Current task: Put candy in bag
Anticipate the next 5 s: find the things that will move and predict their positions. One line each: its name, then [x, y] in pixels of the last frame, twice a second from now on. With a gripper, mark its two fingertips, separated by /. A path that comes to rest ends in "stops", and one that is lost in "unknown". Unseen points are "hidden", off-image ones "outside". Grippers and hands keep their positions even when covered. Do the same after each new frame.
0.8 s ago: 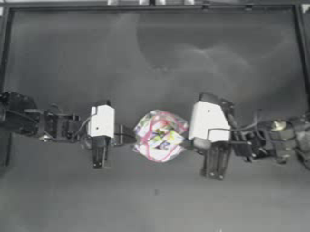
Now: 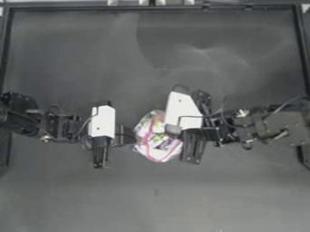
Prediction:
left gripper: [141, 138]/[141, 140] [141, 138]/[141, 140] [141, 138]/[141, 140] [141, 136]/[141, 139] [142, 125]/[142, 128] [140, 123]/[140, 126] [135, 121]/[135, 124] [133, 123]/[133, 126] [132, 114]/[132, 138] [128, 107]/[129, 137] [114, 102]/[115, 132]
right gripper: [158, 134]/[157, 137] [156, 133]/[155, 136] [156, 131]/[155, 135] [165, 125]/[164, 130] [171, 114]/[166, 135] [176, 112]/[170, 135] [178, 111]/[172, 134] [178, 111]/[172, 134] [178, 111]/[172, 134] [182, 110]/[177, 132] [190, 112]/[188, 134]

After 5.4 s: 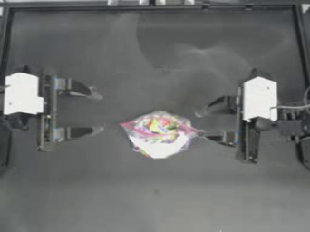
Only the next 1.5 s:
left gripper: [103, 98]/[103, 128] [89, 98]/[90, 129] [75, 99]/[76, 129] [68, 99]/[68, 130]
right gripper: [196, 114]/[197, 135] [206, 112]/[206, 132] [216, 109]/[216, 128] [222, 108]/[221, 126]

